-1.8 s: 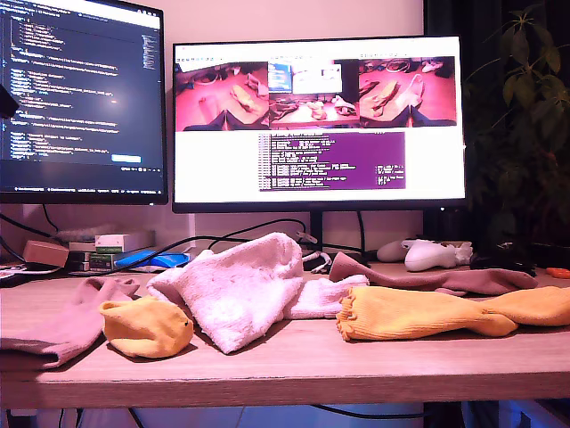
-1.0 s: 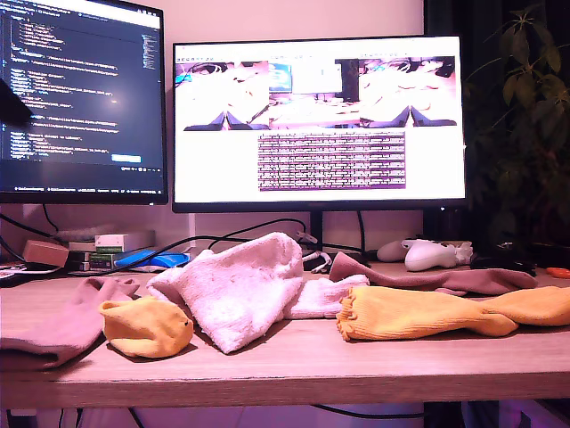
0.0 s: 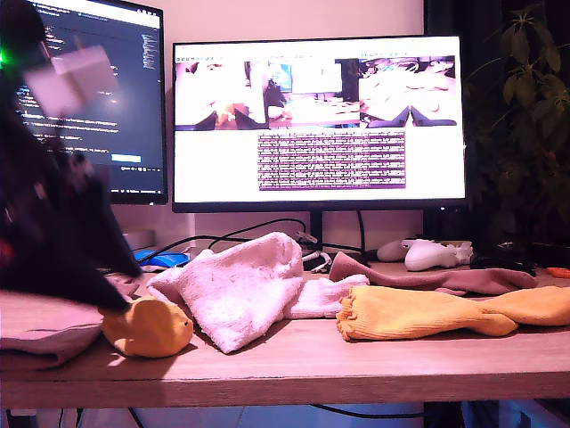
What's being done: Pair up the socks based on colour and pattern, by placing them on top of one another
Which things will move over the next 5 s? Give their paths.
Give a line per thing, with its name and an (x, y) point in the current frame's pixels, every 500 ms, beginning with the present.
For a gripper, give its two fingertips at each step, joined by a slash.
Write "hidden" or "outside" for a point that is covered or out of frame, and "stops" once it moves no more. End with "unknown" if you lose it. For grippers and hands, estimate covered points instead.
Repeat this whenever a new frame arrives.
orange ribbed sock: (148, 326) (149, 327) (152, 279) (156, 231) (173, 186) (267, 138) (281, 148) (313, 147) (344, 145) (357, 148) (327, 210)
fluffy light pink sock: (258, 295) (258, 295) (260, 290) (262, 285) (263, 282) (254, 292) stops
left gripper: (127, 309)/(142, 274) (129, 363)/(135, 314) (143, 269)/(150, 239) (157, 175)/(164, 164) (193, 109)/(199, 103) (282, 48)/(289, 41) (301, 54)/(307, 46) (272, 43)/(279, 35) (243, 31)/(250, 24) (211, 45)/(218, 39) (205, 56)/(211, 51)
right gripper: outside outside outside (488, 123)/(484, 113) (440, 71)/(431, 55) (360, 17)/(338, 5) (314, 54)/(308, 44) (336, 52)/(330, 43) (358, 50)/(352, 42) (371, 49)/(365, 44) (338, 102)/(332, 96)

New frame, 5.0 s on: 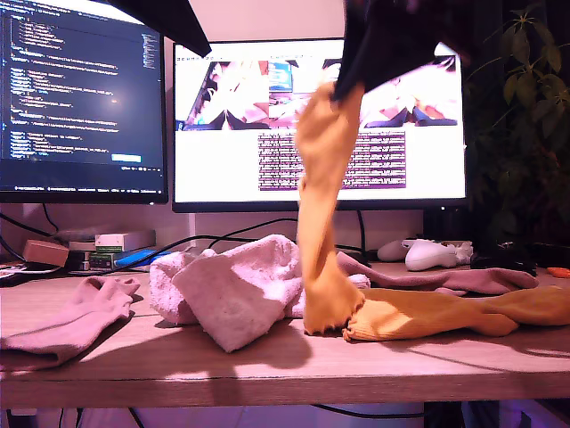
orange ribbed sock: (327, 210) (429, 243) (474, 271) (478, 286) (482, 302) stops
left gripper: (205, 56)/(211, 51) (200, 62)/(208, 57) (198, 65)/(206, 59) (194, 72)/(201, 66) (190, 78)/(197, 73) (189, 81)/(196, 75) (190, 83)/(197, 78) (191, 86)/(198, 81) (176, 97)/(182, 90) (169, 102)/(175, 95) (169, 103)/(175, 95)
right gripper: (338, 102)/(332, 96) (459, 144)/(452, 139) (514, 195)/(507, 191) (537, 233)/(522, 228) (560, 271)/(538, 265) (568, 275)/(541, 269) outside outside (523, 78)/(518, 70) (458, 125)/(453, 119) (383, 205)/(376, 199)

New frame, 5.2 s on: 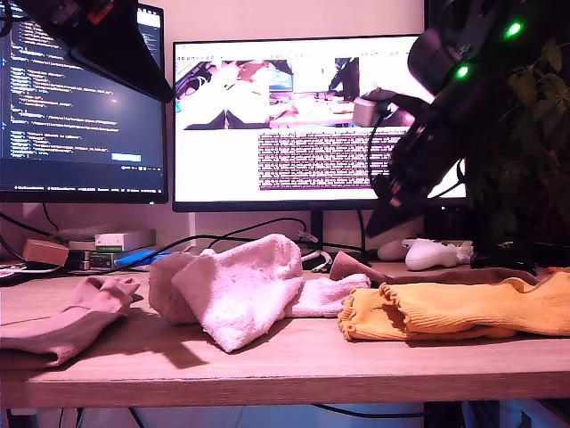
mauve sock: (432, 278) (432, 278) (400, 246) (360, 205) (321, 164) (275, 155) (268, 154) (258, 158) (242, 168) (226, 178) (219, 182)
left gripper: (168, 103)/(175, 95) (168, 103)/(174, 95) (176, 91)/(182, 84) (186, 76)/(193, 70) (197, 61)/(203, 55) (206, 52)/(214, 44) (198, 74)/(205, 66) (191, 86)/(197, 78) (185, 88)/(191, 81) (180, 91)/(186, 84) (178, 92)/(184, 85)
right gripper: (371, 238)/(365, 232) (354, 272)/(347, 265) (329, 223)/(323, 217) (304, 154)/(297, 148) (278, 86)/(272, 78) (225, 67)/(219, 59) (216, 65)/(209, 56) (231, 75)/(224, 67) (281, 102)/(275, 95) (332, 129)/(325, 123) (421, 79)/(415, 74)

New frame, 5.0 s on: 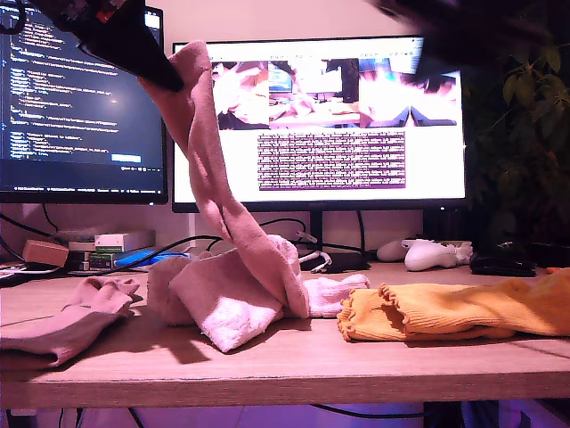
mauve sock: (219, 182) (209, 181) (161, 188) (119, 216) (76, 247) (58, 269) (56, 295) (55, 305) (54, 306) (71, 311) (91, 311)
mauve sock: (68, 327) (68, 327) (68, 327) (68, 327) (61, 331) (52, 337) (52, 338) (52, 339) (52, 339) (80, 337) (99, 334)
left gripper: (178, 92)/(184, 85) (171, 92)/(177, 85) (129, 119)/(135, 113) (81, 175)/(88, 170) (36, 212)/(44, 208) (22, 231)/(32, 228) (14, 248)/(27, 246) (52, 219)/(72, 219) (62, 280)/(74, 279) (102, 310)/(113, 308) (130, 310)/(140, 308)
right gripper: (421, 79)/(415, 74) (514, 104)/(509, 97) (527, 107)/(522, 100) (533, 111)/(528, 105) (523, 108)/(518, 102) (514, 104)/(510, 98) (510, 102)/(506, 95) (495, 109)/(491, 102) (485, 111)/(481, 104) stops

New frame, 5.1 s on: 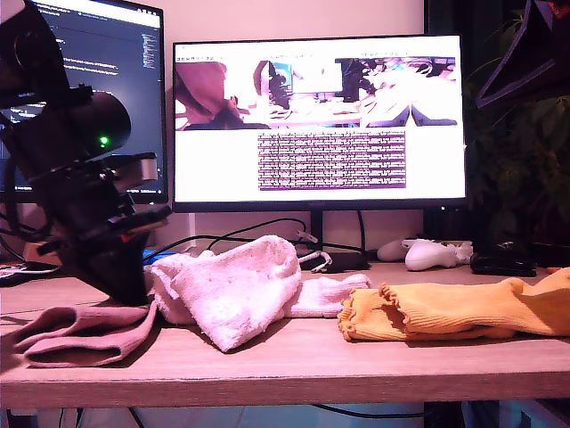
fluffy light pink sock: (237, 290) (237, 290) (237, 290) (236, 292) (245, 292) (278, 276) (298, 275) (300, 283) (301, 290) (302, 287) (304, 282)
fluffy light pink sock: (254, 294) (254, 294) (254, 294) (254, 296) (264, 294) (288, 281) (297, 276) (294, 284) (292, 291) stops
left gripper: (136, 309)/(147, 307) (146, 203)/(159, 193) (185, 218)/(213, 210) (196, 268)/(232, 277) (204, 285)/(238, 294) (237, 260)/(267, 262) (249, 255)/(282, 250) (263, 226)/(296, 220) (276, 203)/(308, 195) (285, 228)/(305, 224) (296, 245)/(305, 243)
right gripper: (480, 109)/(476, 102) (475, 106)/(472, 99) (474, 104)/(470, 97) (472, 101)/(469, 94) (471, 100)/(467, 92) (469, 99)/(466, 92) stops

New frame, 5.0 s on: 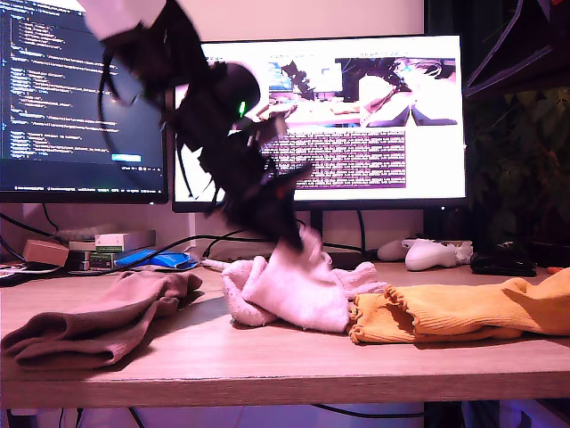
fluffy light pink sock: (302, 285) (324, 247) (346, 209) (358, 188) (331, 238) (304, 259) (292, 258) (282, 265) (273, 276) (269, 280) (269, 280)
left gripper: (293, 251)/(302, 249) (321, 197)/(328, 194) (349, 144)/(355, 139) (364, 114)/(368, 107) (326, 178)/(331, 172) (278, 211)/(283, 205) (249, 202)/(263, 181) (244, 199)/(257, 180) (247, 199)/(254, 190) (252, 200)/(257, 194) (260, 200)/(266, 193)
right gripper: (467, 97)/(463, 90) (466, 99)/(462, 92) (465, 100)/(462, 93) (463, 104)/(459, 97) (455, 115)/(450, 107) (448, 113)/(442, 104) (445, 110)/(440, 101) (476, 163)/(470, 155) (517, 230)/(508, 223) (527, 276)/(517, 270) (517, 314)/(505, 310)

